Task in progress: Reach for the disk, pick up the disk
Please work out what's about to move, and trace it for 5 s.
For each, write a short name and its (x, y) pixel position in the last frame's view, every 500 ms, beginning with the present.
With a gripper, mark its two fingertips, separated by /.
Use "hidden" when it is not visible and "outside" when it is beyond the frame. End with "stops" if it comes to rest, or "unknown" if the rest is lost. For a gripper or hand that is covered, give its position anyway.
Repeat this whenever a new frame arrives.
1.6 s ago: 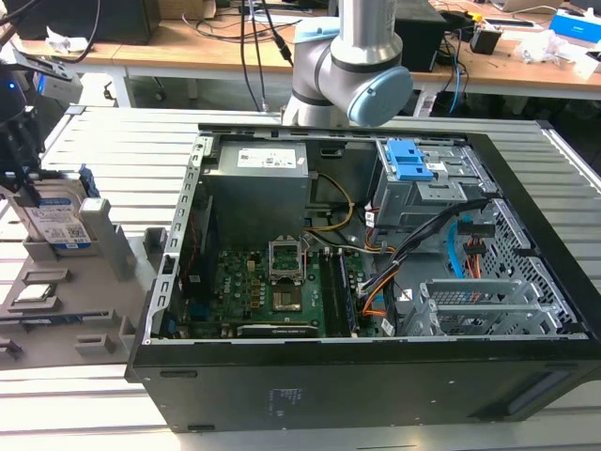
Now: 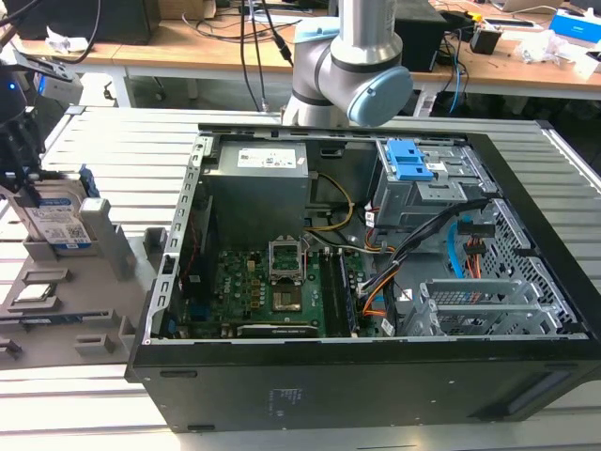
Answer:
hard disk in blue caddy: (58, 214) (58, 214) (55, 209) (52, 202) (48, 196) (45, 190) (42, 185) (39, 179) (36, 172) (32, 166) (29, 160)
gripper: (38, 189)/(29, 202) (38, 189)/(29, 202) (35, 184)/(26, 197) (30, 175)/(20, 189) (28, 171)/(18, 185) (24, 165)/(14, 179) (19, 158)/(9, 171) (15, 151)/(5, 164) (12, 145)/(1, 158) (7, 137)/outside (3, 130)/outside

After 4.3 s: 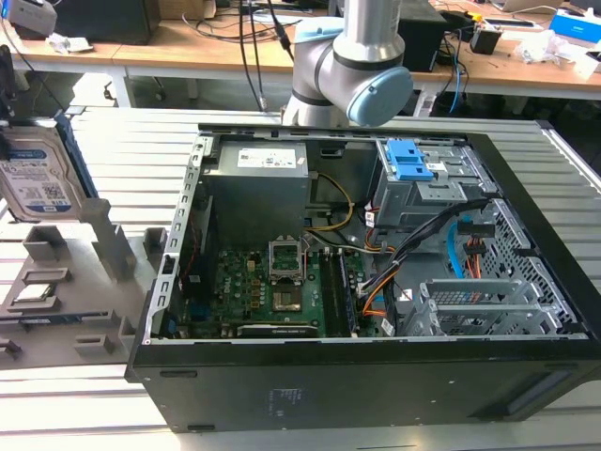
hard disk in blue caddy: (34, 168) (30, 162) (27, 155) (23, 148) (20, 142) (17, 136) (14, 131) (10, 121) (7, 112) (3, 103) (2, 95)
gripper: (9, 141)/outside (5, 134)/outside (0, 125)/outside outside outside outside outside outside outside outside outside

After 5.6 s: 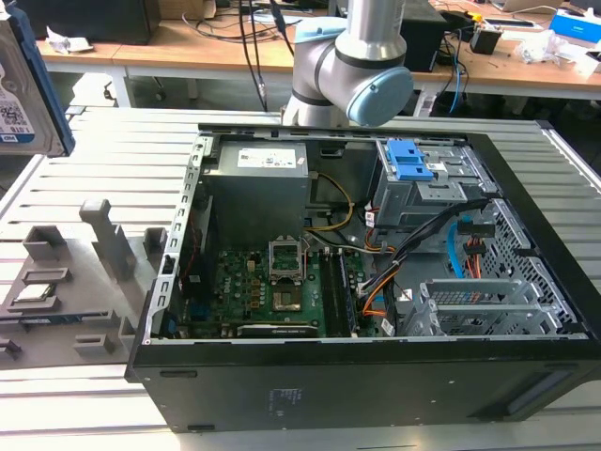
hard disk in blue caddy: (0, 82) (0, 69) (0, 62) (0, 60) (0, 59) (0, 58) (9, 58) (27, 58) (41, 60) (62, 60) (90, 61)
gripper: outside outside outside outside outside outside outside outside (13, 15)/outside (31, 15)/(17, 25) (60, 16)/(48, 26)

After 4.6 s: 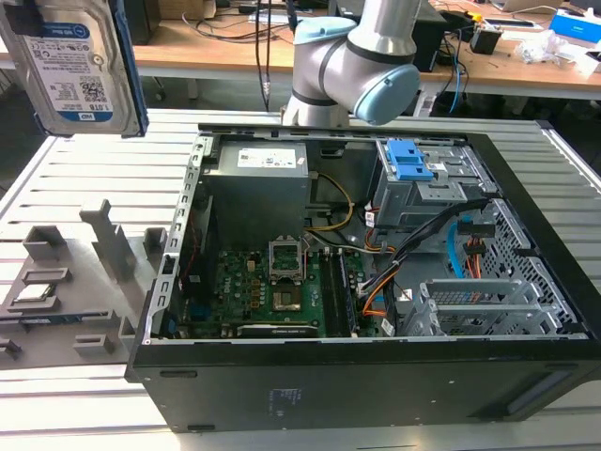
hard disk in blue caddy: (71, 60) (94, 61) (114, 61) (132, 62) (152, 62) (171, 63) (190, 63) (210, 63) (231, 64) (251, 64) (269, 65)
gripper: (37, 15)/(24, 25) (64, 16)/(52, 26) (82, 17)/(72, 27) (105, 18)/(96, 28) (125, 19)/(117, 29) (141, 19)/(134, 29) (163, 20)/(157, 30) (185, 21)/(180, 31) (205, 22)/(201, 32) (226, 23)/(224, 33) (249, 24)/(248, 34)

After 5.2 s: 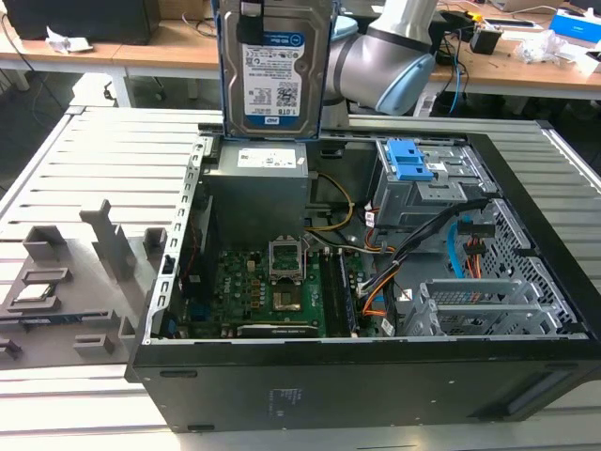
hard disk in blue caddy: (275, 65) (292, 65) (314, 66) (340, 67) (362, 67) (383, 68) (403, 69) (419, 70) (436, 70) (454, 71) (473, 72)
gripper: (255, 24)/(255, 34) (274, 25)/(274, 35) (296, 26)/(297, 36) (319, 27)/(322, 37) (342, 29)/(346, 39) (364, 30)/(369, 40) (385, 31)/(391, 41) (404, 32)/(411, 42) (420, 33)/(428, 43) (439, 34)/(448, 44) (457, 35)/(467, 45)

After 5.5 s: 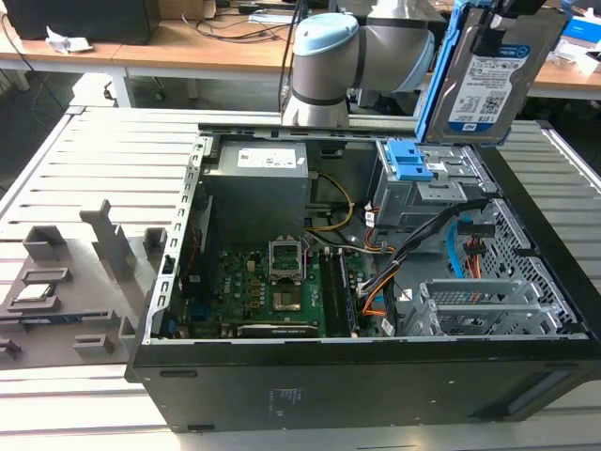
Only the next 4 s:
hard disk in blue caddy: (491, 72) (510, 73) (531, 74) (552, 75) (565, 75) (572, 76) (576, 79) (580, 84) (585, 89)
gripper: (476, 36)/(487, 46) (499, 38)/(511, 48) (515, 38)/(528, 49) (541, 40)/(555, 50) (556, 41)/(571, 51) (562, 41)/(577, 52) (565, 43)/(580, 53) (571, 48)/(587, 59) (577, 52)/(593, 63)

